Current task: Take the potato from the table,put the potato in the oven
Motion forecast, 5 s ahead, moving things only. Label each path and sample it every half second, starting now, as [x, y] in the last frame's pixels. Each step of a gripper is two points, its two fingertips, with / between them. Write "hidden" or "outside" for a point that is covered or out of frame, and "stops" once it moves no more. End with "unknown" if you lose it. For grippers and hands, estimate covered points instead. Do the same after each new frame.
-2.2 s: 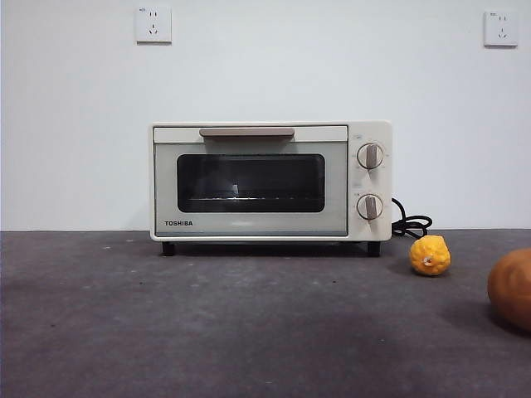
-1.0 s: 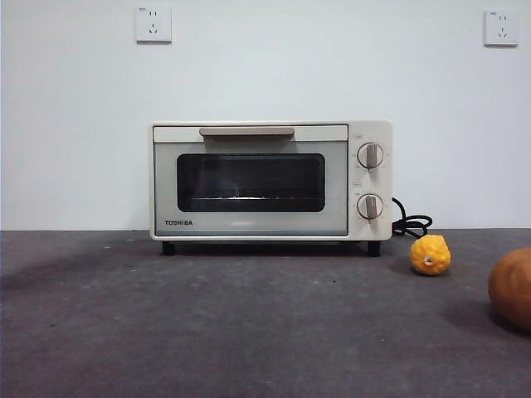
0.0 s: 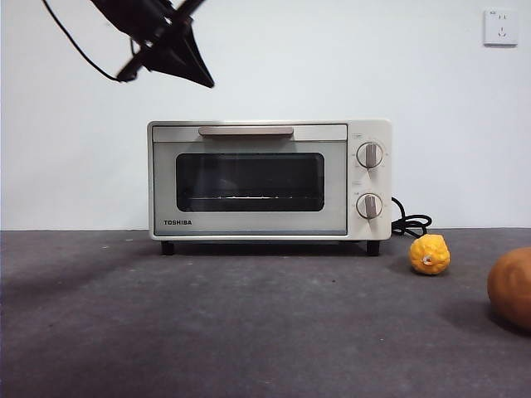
oven door with glass window: [251, 180] [251, 180] [251, 180] [250, 180] [249, 181] [248, 184] [247, 196] [243, 236] [243, 240] stops
left gripper: [211, 87]/[214, 85] [221, 112]/[225, 110] [219, 128]/[222, 126] [221, 129]/[225, 127] [223, 136]/[227, 134] [226, 148]/[231, 146] [226, 173]/[231, 172] [222, 217]/[227, 217] [229, 125]/[235, 125] outside outside

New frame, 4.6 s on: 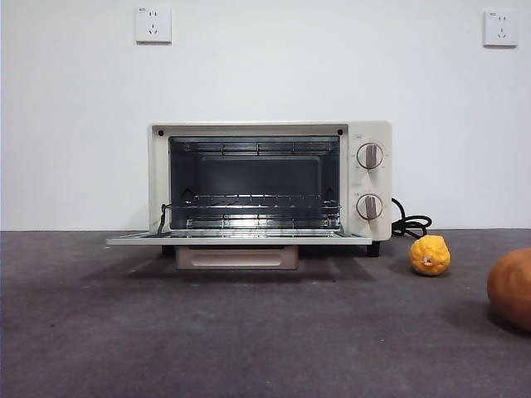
brown potato: [527, 290] [527, 290] [527, 290] [527, 290] [503, 270] [390, 189] [270, 139] [242, 163] [251, 176] [248, 182] [243, 184]
right gripper: outside [523, 101]/[529, 122] [489, 190]/[529, 199] [468, 262]/[529, 268] [450, 271]/[529, 280] [353, 186]/[420, 208] [244, 128]/[289, 160] [219, 155]/[258, 181] [229, 172]/[267, 192] [223, 159]/[282, 187] [238, 82]/[314, 109]

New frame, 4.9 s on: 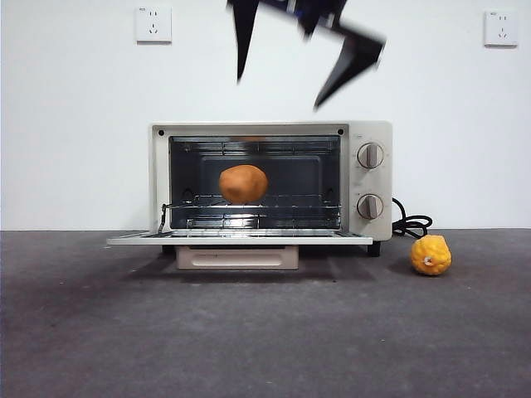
oven door with glass window: [243, 240] [243, 240] [243, 240] [243, 240] [244, 237] [245, 227] [249, 198] [251, 182] stops
brown potato: [243, 184] [243, 184] [243, 184] [243, 184] [243, 183] [245, 181] [247, 174] [248, 177] stops
left gripper: outside [117, 61]/[124, 58] [106, 165]/[111, 163] [100, 247]/[105, 246] [105, 268]/[109, 266] [116, 247]/[120, 245] [137, 188]/[141, 186] [159, 144]/[162, 141] [171, 132]/[174, 129] [160, 66]/[163, 64] outside

